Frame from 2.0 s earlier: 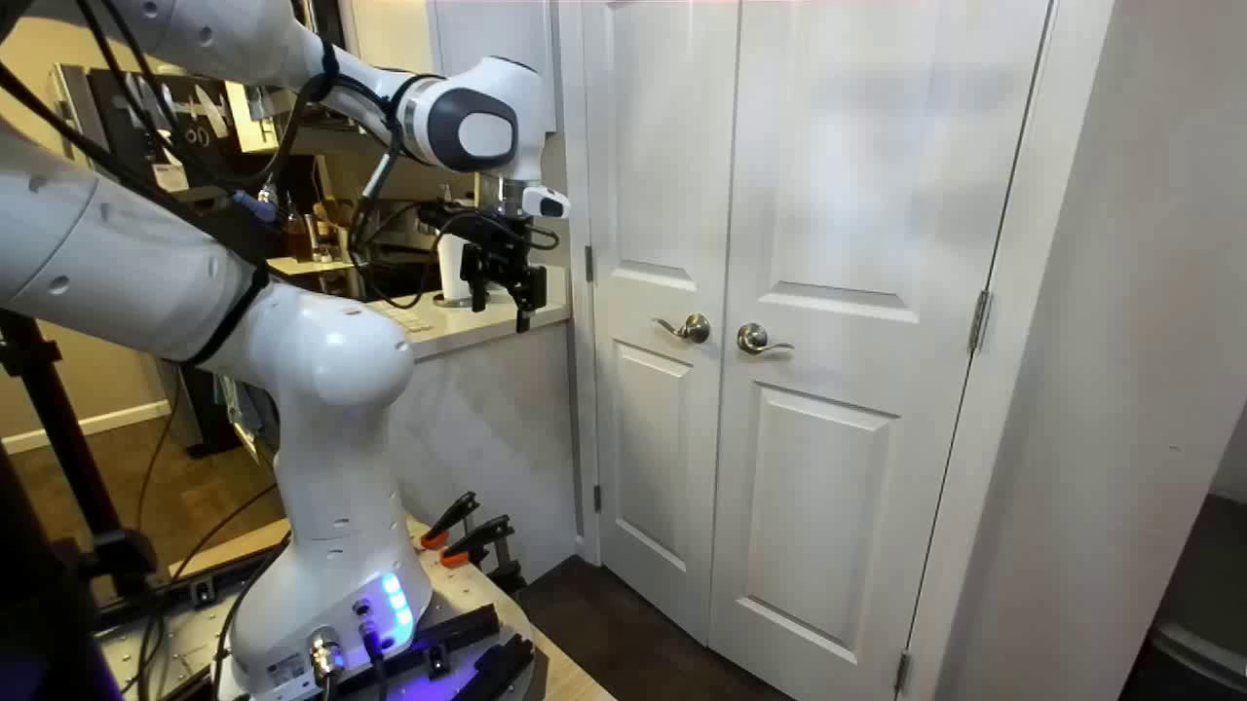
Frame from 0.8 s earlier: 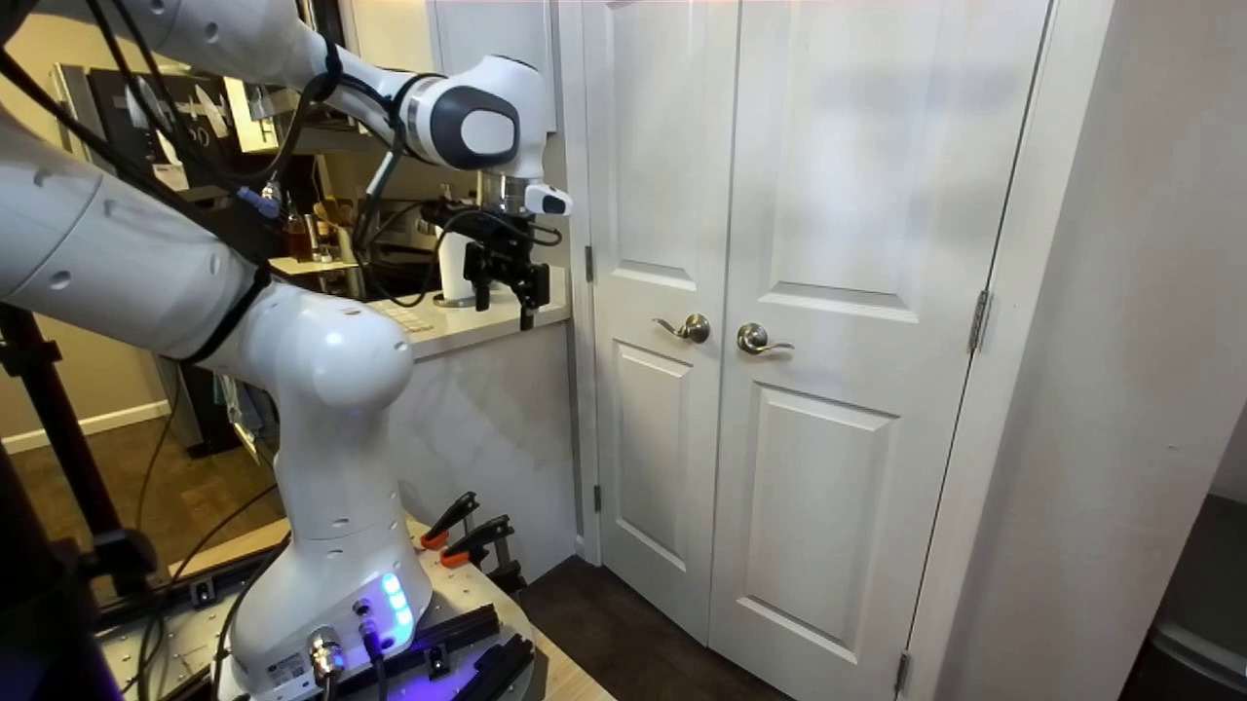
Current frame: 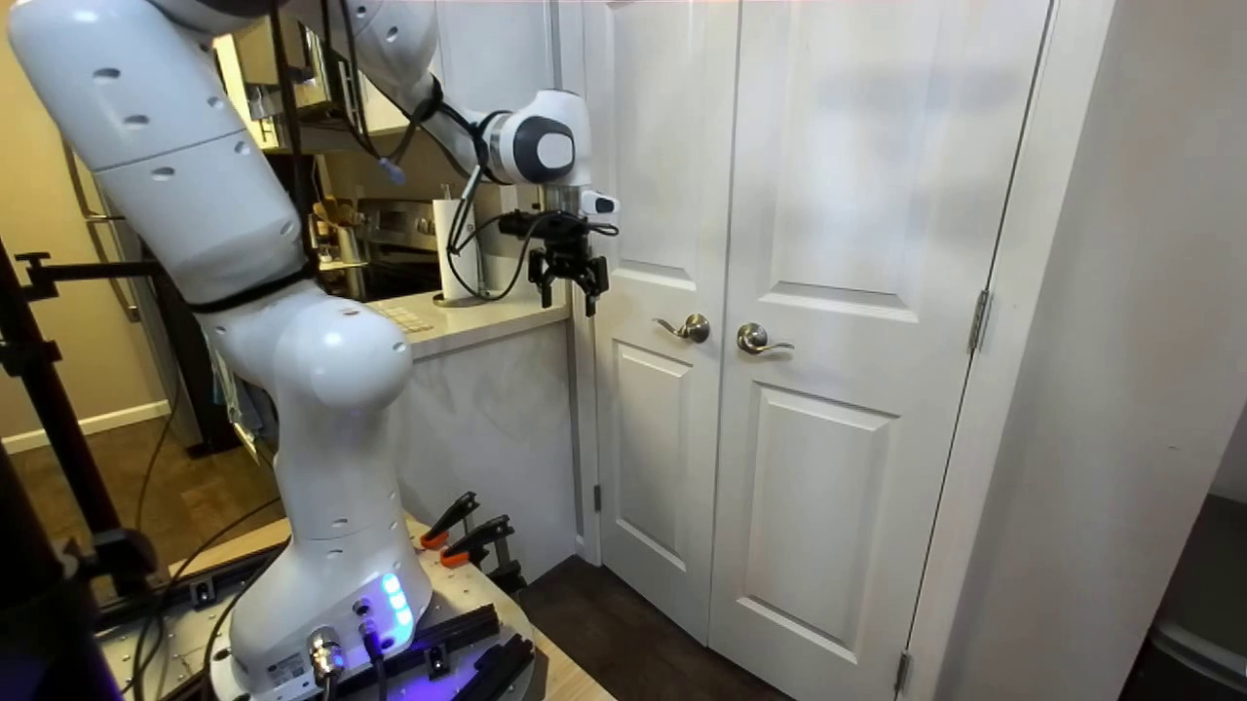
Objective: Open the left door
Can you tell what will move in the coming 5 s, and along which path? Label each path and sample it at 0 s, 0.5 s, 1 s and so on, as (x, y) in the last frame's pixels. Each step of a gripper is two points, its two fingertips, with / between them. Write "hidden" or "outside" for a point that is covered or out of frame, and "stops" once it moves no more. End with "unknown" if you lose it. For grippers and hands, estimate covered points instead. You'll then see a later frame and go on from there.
gripper: (589, 316)/(549, 309) (616, 315)/(579, 310) (645, 328)/(616, 325) (648, 332)/(619, 328) (652, 331)/(623, 327) (676, 327)/(647, 323) (698, 315)/(668, 316) (702, 313)/(672, 314) (703, 326)/(674, 325) (711, 332)/(686, 328) (709, 332)/(686, 326)

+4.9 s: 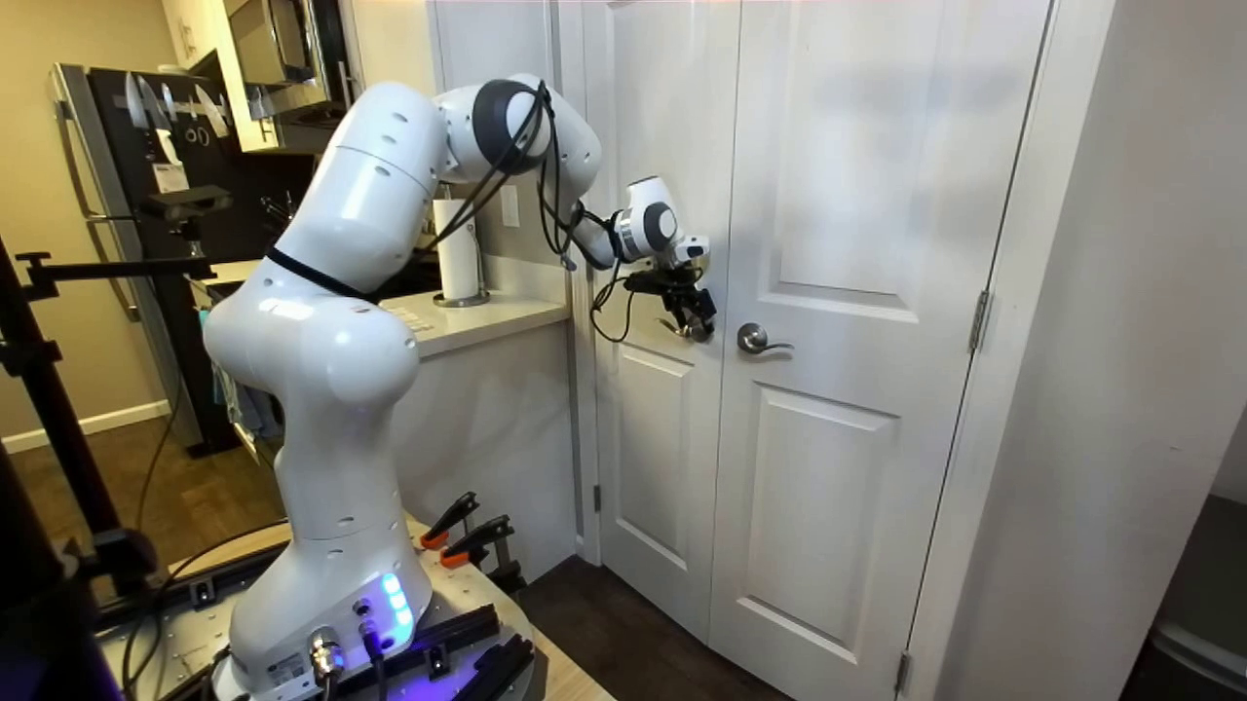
gripper: (709, 333)/(686, 327) (715, 315)/(691, 310) (703, 323)/(681, 316) (697, 333)/(676, 324) (701, 335)/(679, 326) (699, 336)/(678, 327) (688, 339)/(666, 330) (649, 353)/(628, 343) (606, 359)/(585, 349) (609, 355)/(590, 348) (641, 361)/(625, 348)

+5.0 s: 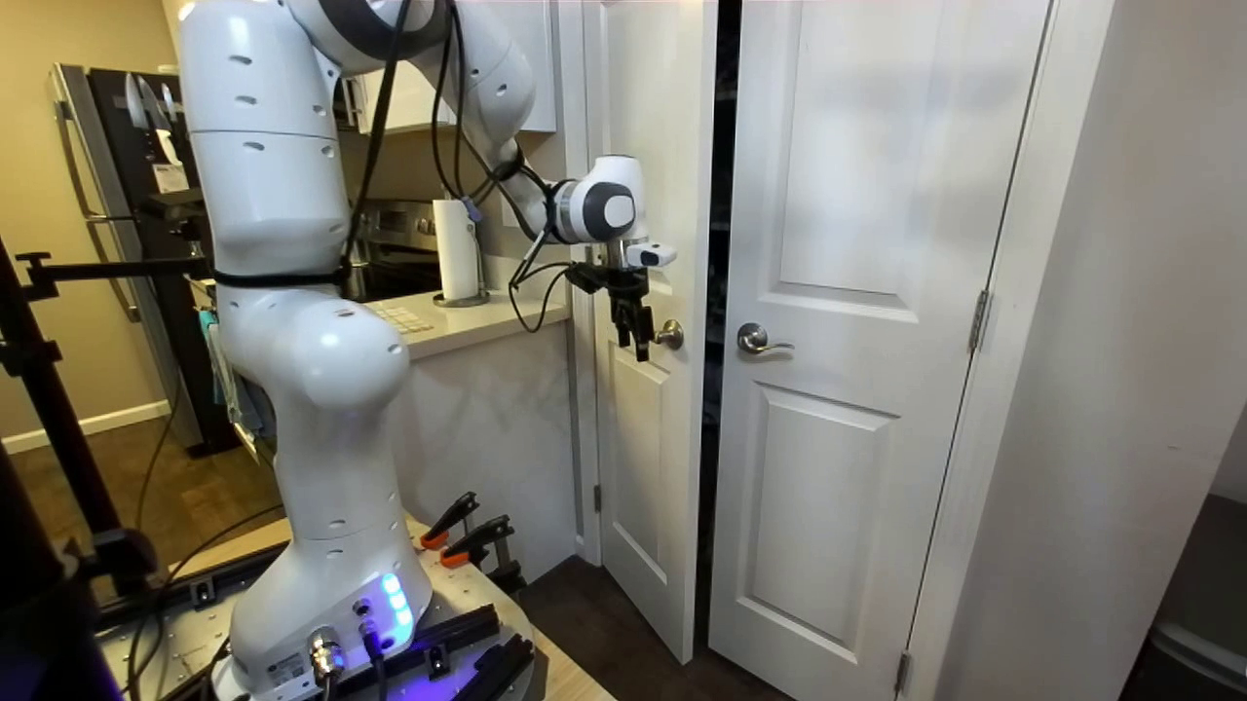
gripper: (641, 361)/(625, 348) (668, 356)/(658, 335) (682, 360)/(675, 337) (712, 347)/(706, 324) (723, 338)/(722, 314) (718, 333)/(718, 309) (716, 334)/(716, 311) (716, 339)/(718, 313) (727, 327)/(723, 301) (741, 321)/(739, 297) (740, 323)/(742, 300)

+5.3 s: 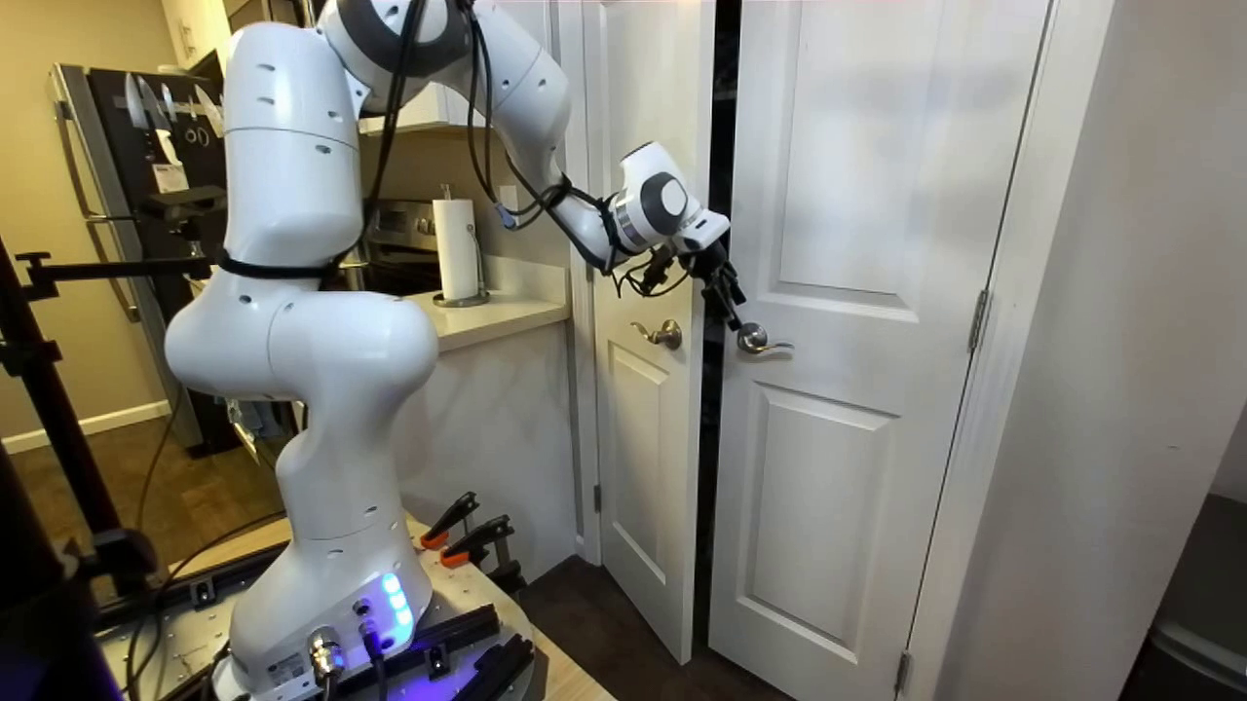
gripper: (737, 328)/(741, 304) (735, 321)/(726, 304) (722, 279)/(700, 276) (722, 262)/(690, 270) (720, 243)/(683, 262) (719, 227)/(683, 252) (717, 231)/(679, 250) (743, 249)/(701, 263) (746, 241)/(703, 257) (721, 224)/(680, 236) (740, 237)/(697, 248)

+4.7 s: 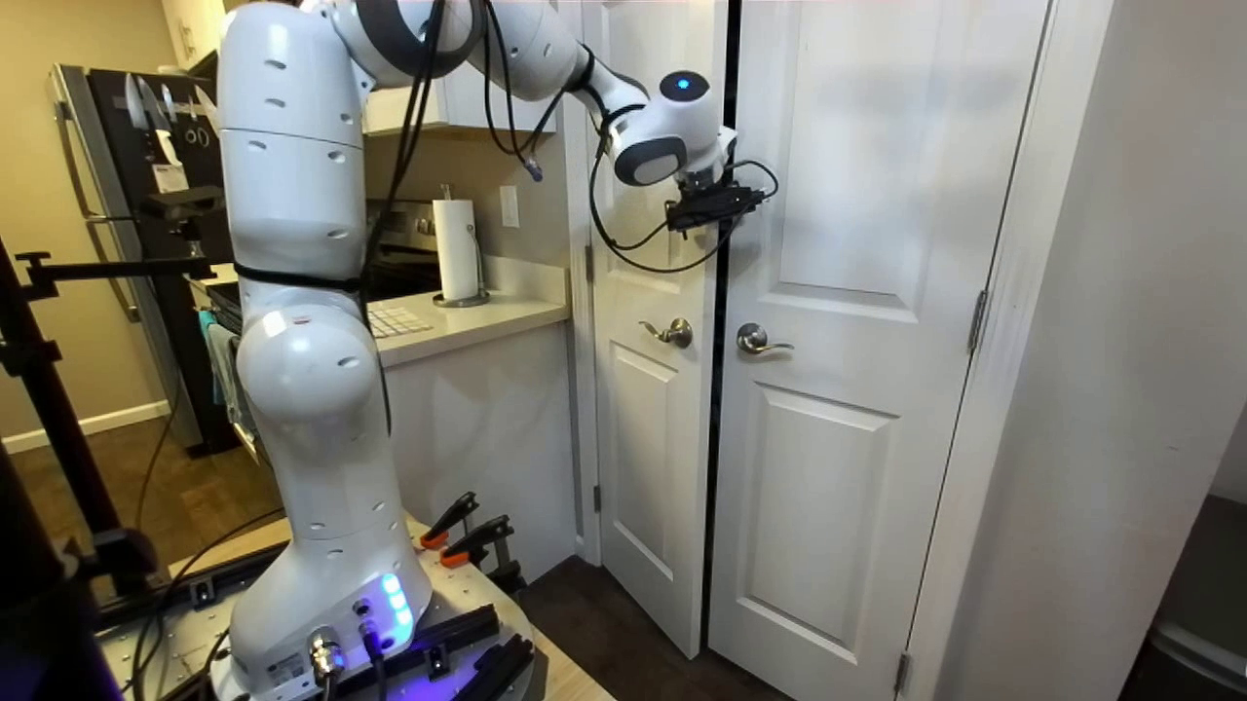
gripper: (727, 225)/(686, 236) (741, 241)/(699, 252) (732, 248)/(690, 257) (716, 251)/(675, 259) (705, 257)/(664, 263) (699, 269)/(659, 275) (696, 276)/(654, 280) (691, 282)/(649, 287) (708, 274)/(665, 282) (706, 260)/(664, 270) (701, 260)/(659, 270)

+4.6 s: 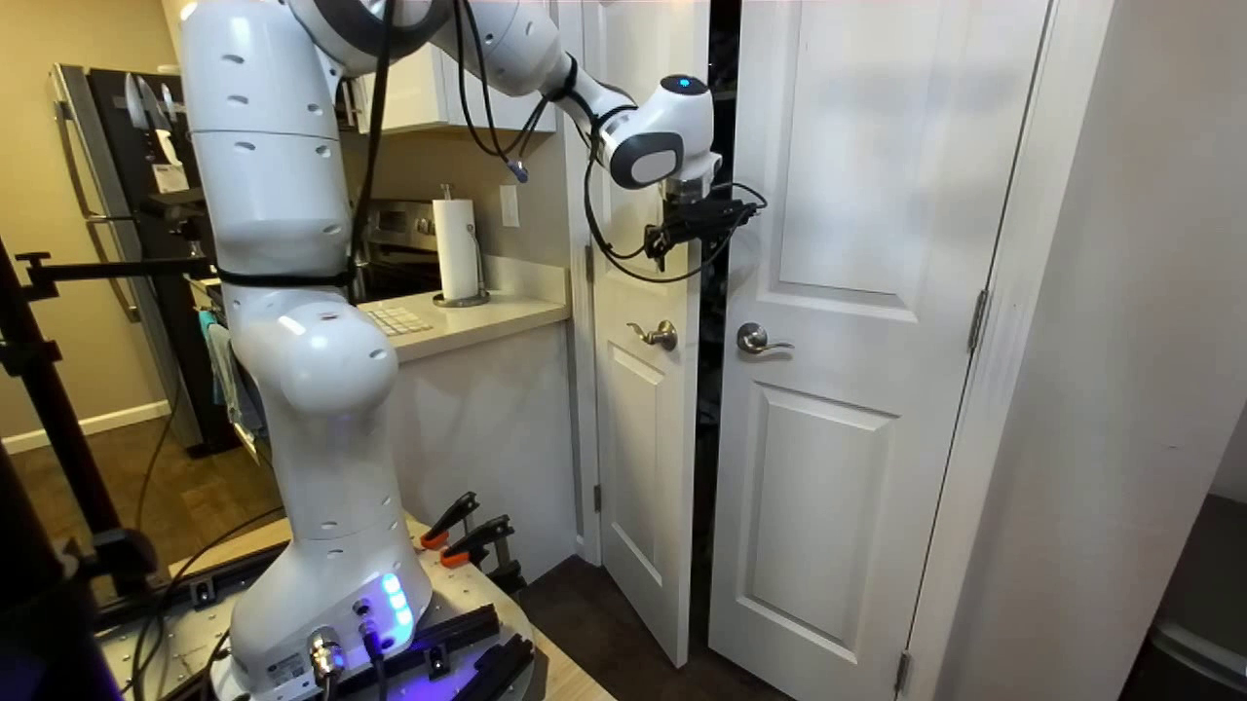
white panelled door with lever handle: (645, 310) (645, 310) (645, 310) (640, 312) (619, 318) (604, 321) stops
gripper: (704, 259)/(662, 269) (700, 260)/(659, 270) (699, 260)/(658, 270) (689, 262)/(648, 269) (646, 265)/(603, 266) (604, 267)/(561, 263) (611, 268)/(568, 265) (646, 274)/(600, 272) (678, 268)/(630, 269) (679, 269)/(635, 264) (660, 258)/(617, 254)

